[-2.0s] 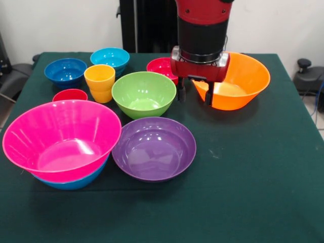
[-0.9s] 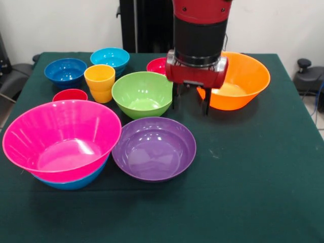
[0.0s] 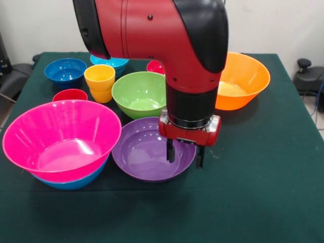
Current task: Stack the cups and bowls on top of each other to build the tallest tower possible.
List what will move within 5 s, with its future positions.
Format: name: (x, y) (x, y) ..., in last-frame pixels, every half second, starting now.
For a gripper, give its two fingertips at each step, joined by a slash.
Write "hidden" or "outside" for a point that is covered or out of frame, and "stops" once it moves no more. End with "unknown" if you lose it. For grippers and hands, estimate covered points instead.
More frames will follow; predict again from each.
purple bowl: (154, 150) (154, 150) (156, 150) (160, 151) (165, 150) (179, 148) (192, 147) (196, 142) (200, 131) (197, 107) (181, 81)
gripper: (195, 168)/(174, 164) (206, 168)/(186, 164) (206, 165)/(194, 163) (200, 164)/(200, 164) (203, 157)/(203, 157) (216, 136)/(216, 136) (226, 124)/(226, 124) (229, 119)/(229, 119) (234, 107)/(234, 107) (232, 71)/(232, 71) (211, 33)/(211, 33)

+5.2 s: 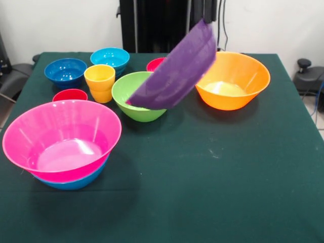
purple bowl: (175, 70) (158, 62) (139, 64) (125, 69) (122, 78) (122, 87) (115, 91) (108, 93) (100, 97) (92, 102) (87, 101)
gripper: (204, 20)/(204, 20) (184, 13)/(184, 13) (161, 19)/(161, 19) (141, 31)/(141, 31) (138, 43)/(138, 43) (138, 54)/(138, 54) (129, 59)/(129, 59) (120, 61)/(120, 61) (112, 67)/(112, 67) (102, 72)/(102, 72) (96, 69)/(96, 69)

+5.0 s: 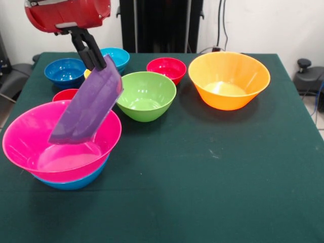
purple bowl: (87, 101) (79, 91) (67, 90) (58, 112) (63, 141) stops
gripper: (96, 69)/(96, 69) (88, 57)/(88, 57) (75, 52)/(75, 52) (56, 60)/(50, 61) (62, 57)/(36, 59) (81, 49)/(54, 52) (149, 50)/(118, 54) (241, 58)/(208, 60) (247, 73)/(215, 73) (219, 85)/(189, 84) (203, 87)/(174, 85)

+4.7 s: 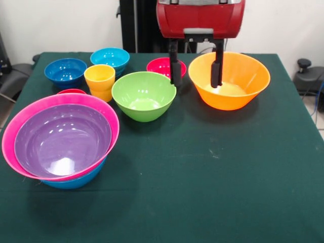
gripper: (211, 87)/(182, 85) (198, 87)/(169, 85) (197, 87)/(168, 84) (198, 94)/(171, 92) (199, 108)/(174, 106) (198, 97)/(175, 95) (196, 83)/(173, 81) (195, 85)/(172, 83) (191, 92)/(169, 90) (182, 92)/(161, 90) (180, 96)/(159, 94)

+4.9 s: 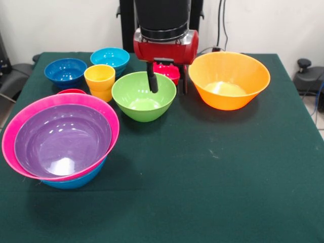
green bowl: (144, 96) (144, 96) (144, 96) (144, 96) (144, 96) (144, 96) (144, 96) (144, 96) (145, 97) (153, 100) (155, 100)
gripper: (179, 95)/(159, 92) (182, 104)/(162, 102) (183, 111)/(164, 109) (182, 111)/(163, 109) (175, 100)/(157, 98) (171, 91)/(153, 88) (172, 96)/(155, 93) (166, 100)/(149, 97) (165, 105)/(149, 103) (170, 113)/(155, 110) (170, 112)/(155, 109)

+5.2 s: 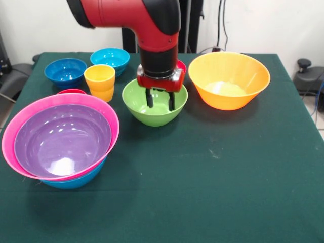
green bowl: (155, 100) (155, 100) (155, 100) (155, 100) (155, 100) (157, 100) (155, 102) (149, 104) (160, 84) (178, 64) (171, 56)
gripper: (169, 110)/(154, 108) (168, 101)/(151, 98) (180, 97)/(162, 94) (200, 102)/(182, 100) (199, 112)/(181, 110) (198, 118)/(181, 115) (186, 117)/(182, 117) (180, 113)/(178, 113) (188, 83)/(188, 83) (217, 60)/(217, 60) (218, 51)/(218, 51)

